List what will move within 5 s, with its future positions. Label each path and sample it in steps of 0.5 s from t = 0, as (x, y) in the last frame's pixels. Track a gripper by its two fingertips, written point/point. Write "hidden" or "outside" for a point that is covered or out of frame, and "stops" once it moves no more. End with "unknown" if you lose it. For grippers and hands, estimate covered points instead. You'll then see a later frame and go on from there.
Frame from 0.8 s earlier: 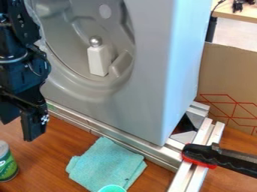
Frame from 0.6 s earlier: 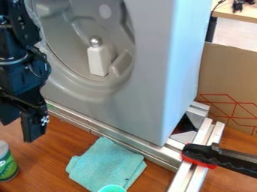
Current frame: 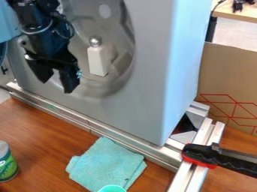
white salt shaker with silver cap: (98, 57) (98, 57) (98, 57) (98, 57) (98, 57) (86, 63) (68, 72) (50, 96) (46, 146) (39, 173) (26, 183)
black robot gripper: (44, 83)/(68, 93) (61, 69)/(85, 76) (65, 59)/(87, 65) (72, 57)/(94, 62) (81, 61)/(102, 65) (71, 68)/(92, 72) (50, 77)/(71, 81) (30, 98)/(50, 104) (26, 148)/(42, 158) (19, 176)/(33, 188) (8, 188)/(22, 190)

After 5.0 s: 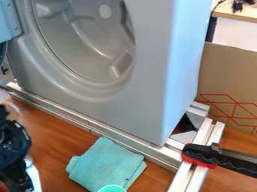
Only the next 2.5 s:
white salt shaker with silver cap: (26, 183) (32, 175) (39, 176) stops
black robot gripper: (8, 188)/(22, 190) (13, 180)/(26, 190) (18, 179)/(33, 190) (13, 167)/(30, 180) (7, 154)/(27, 169) (1, 141)/(25, 158)

